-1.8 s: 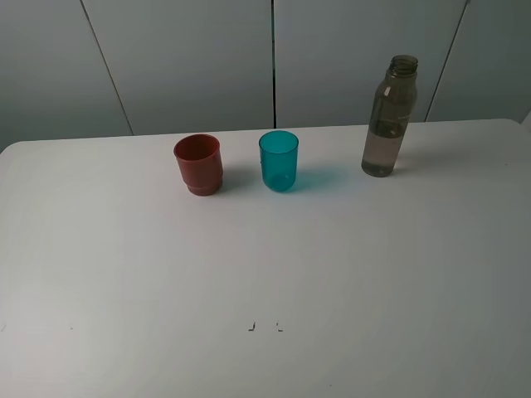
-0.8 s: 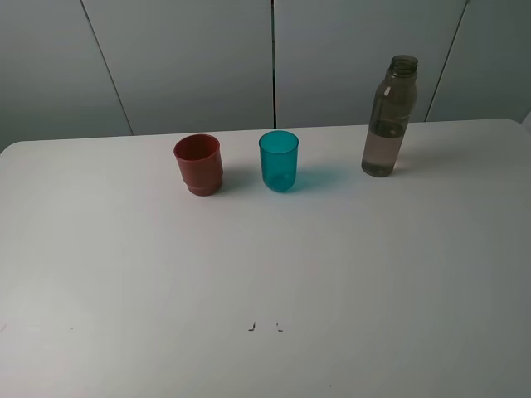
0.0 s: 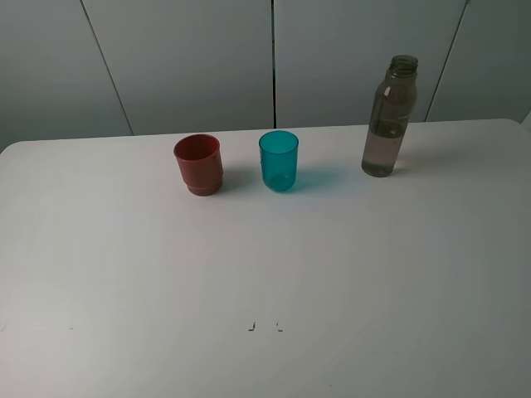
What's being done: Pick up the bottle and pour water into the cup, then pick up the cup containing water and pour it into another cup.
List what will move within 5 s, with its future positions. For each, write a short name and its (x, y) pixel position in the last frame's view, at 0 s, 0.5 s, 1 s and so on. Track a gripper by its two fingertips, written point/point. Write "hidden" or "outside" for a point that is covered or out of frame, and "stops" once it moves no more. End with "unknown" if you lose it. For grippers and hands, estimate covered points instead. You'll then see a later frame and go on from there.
black robot gripper: outside outside outside (408, 160)/(412, 149) (388, 178)/(399, 166) (378, 172)/(397, 161) (367, 167)/(396, 156) (361, 156)/(396, 147) (358, 146)/(394, 138) (355, 143)/(393, 134) (354, 139)/(393, 131)

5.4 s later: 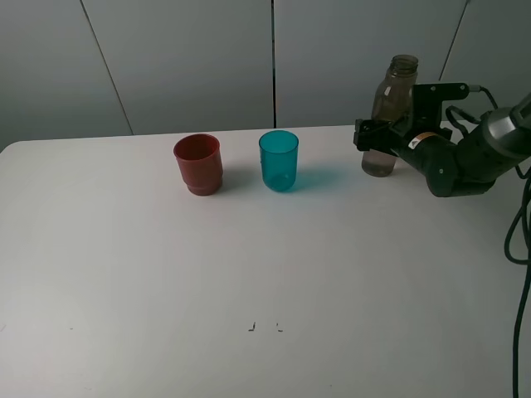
smoky transparent bottle: (390, 118) (391, 116) (390, 116) (365, 93) (340, 69) (328, 67) (325, 78) (322, 89) (322, 95) (325, 95) (327, 96)
black robot gripper: (354, 135)/(393, 128) (354, 136)/(390, 126) (353, 137)/(389, 126) (335, 124)/(360, 104) (316, 111)/(330, 82) (310, 108)/(319, 75) (311, 112)/(319, 78) (313, 116)/(320, 81) (316, 118)/(322, 82) (321, 119)/(324, 81) (324, 119)/(324, 81)

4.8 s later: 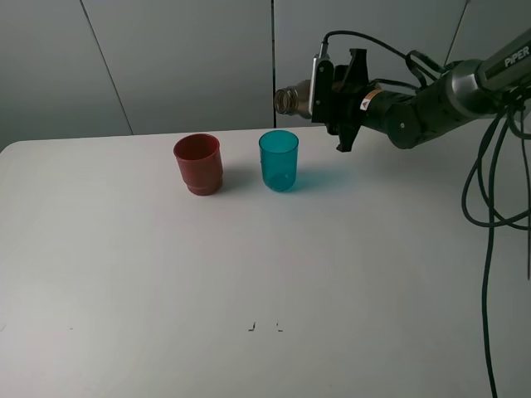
smoky transparent bottle: (327, 95) (327, 97) (327, 98) (327, 99) (328, 97) (328, 92) (331, 90) (334, 88) stops
black robot gripper: (324, 119)/(325, 80) (325, 120)/(324, 81) (327, 121)/(322, 82) (328, 121)/(321, 82) (329, 120)/(321, 81) (330, 115)/(322, 76) (333, 113)/(324, 74) (337, 112)/(327, 73) stops

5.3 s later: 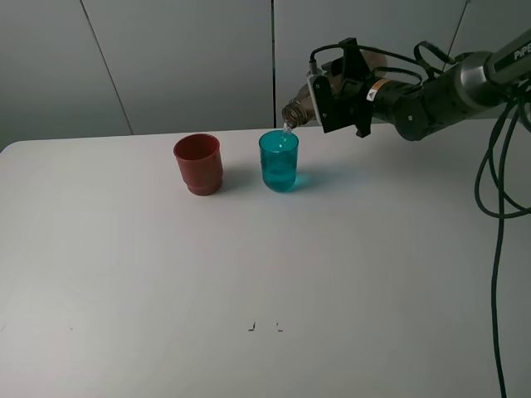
smoky transparent bottle: (336, 86) (336, 86) (335, 86) (333, 91) (336, 90) (359, 83) (398, 87) (416, 89) (413, 92) (405, 96) (397, 99)
black robot gripper: (341, 109)/(327, 71) (341, 109)/(327, 71) (340, 109)/(326, 71) (333, 114)/(329, 76) (323, 119)/(335, 84) (332, 115)/(358, 92) (366, 109)/(400, 97) (384, 112)/(415, 99) (381, 115)/(412, 102) (374, 119)/(405, 105) (368, 122)/(398, 108)

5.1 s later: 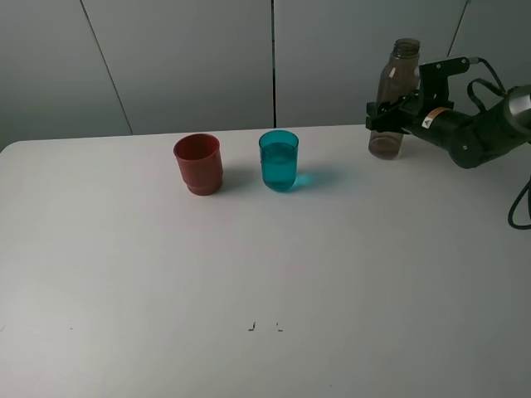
black robot gripper: (366, 123)/(397, 109) (364, 124)/(398, 111) (359, 124)/(401, 114) (363, 136)/(406, 125) (378, 163)/(418, 146) (403, 184)/(444, 162) (388, 193)/(435, 167) (372, 201)/(425, 172) (346, 201)/(396, 172) (320, 197)/(362, 170) (296, 190)/(336, 164)

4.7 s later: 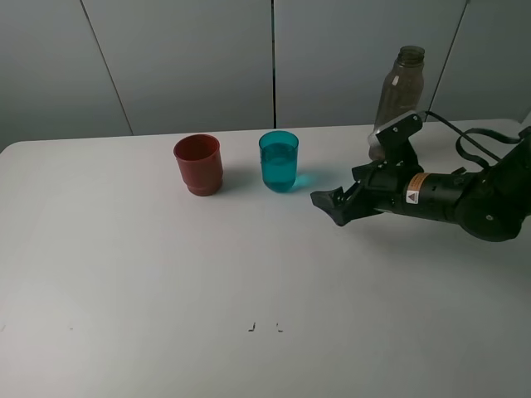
teal translucent cup: (279, 161) (279, 161) (279, 161) (279, 161) (279, 161) (279, 161) (279, 161) (279, 161) (278, 160) (276, 158) (274, 137)
black robot gripper: (311, 196)/(352, 170) (288, 187)/(326, 161) (272, 183)/(309, 156) (262, 182)/(299, 156) (255, 174)/(293, 149) (254, 172)/(292, 148) (253, 172)/(291, 148) (248, 172)/(288, 150) (249, 171)/(286, 151) (251, 169)/(284, 151) (249, 149)/(282, 131)

